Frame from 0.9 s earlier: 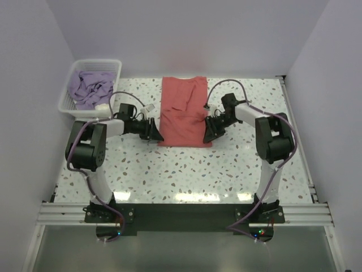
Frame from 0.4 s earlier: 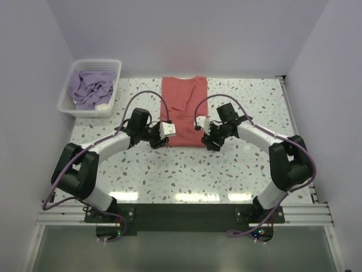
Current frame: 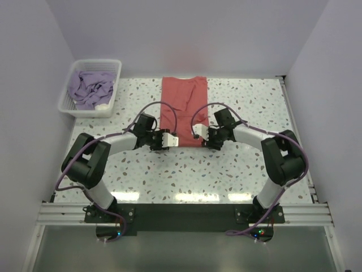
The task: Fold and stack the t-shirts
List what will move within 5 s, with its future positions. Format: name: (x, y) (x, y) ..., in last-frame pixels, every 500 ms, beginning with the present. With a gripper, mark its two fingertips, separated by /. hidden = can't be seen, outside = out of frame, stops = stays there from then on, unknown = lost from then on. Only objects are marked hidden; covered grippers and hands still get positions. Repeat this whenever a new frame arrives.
red t-shirt: (184, 112) (184, 109) (188, 113) (193, 145) (191, 153) (192, 147) (195, 153) (198, 152) (199, 148) stops
robot's left gripper: (166, 139)/(166, 147) (165, 136)/(165, 136) (163, 130)/(163, 130) (162, 151)/(162, 151) (172, 134)/(172, 134) (178, 119)/(178, 119) (172, 139)/(172, 139) (176, 130)/(176, 130) (173, 122)/(173, 124) (167, 113)/(170, 116) (174, 130)/(177, 131)
robot's right gripper: (209, 148)/(209, 140) (208, 135)/(208, 135) (214, 132)/(214, 132) (224, 161)/(224, 161) (225, 152)/(225, 152) (221, 137)/(221, 137) (219, 134)/(219, 134) (222, 131)/(222, 131) (220, 130)/(221, 130) (223, 127)/(226, 122) (209, 130)/(211, 129)

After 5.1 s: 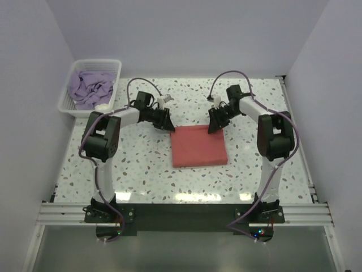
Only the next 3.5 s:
red t-shirt: (199, 146) (203, 143) (204, 141) (172, 142) (119, 156) (92, 159) stops
robot's left gripper: (173, 129)/(175, 130) (167, 118)/(172, 120) (201, 132)/(214, 143) (167, 133)/(178, 145) (112, 152)/(122, 165) (85, 153)/(93, 166) (78, 122)/(89, 135) (139, 109)/(153, 121)
robot's right gripper: (209, 132)/(212, 131) (214, 128)/(221, 126) (239, 123)/(252, 123) (239, 123)/(252, 123) (238, 122)/(252, 121) (238, 123)/(251, 122) (238, 122)/(251, 120) (230, 128)/(244, 122)

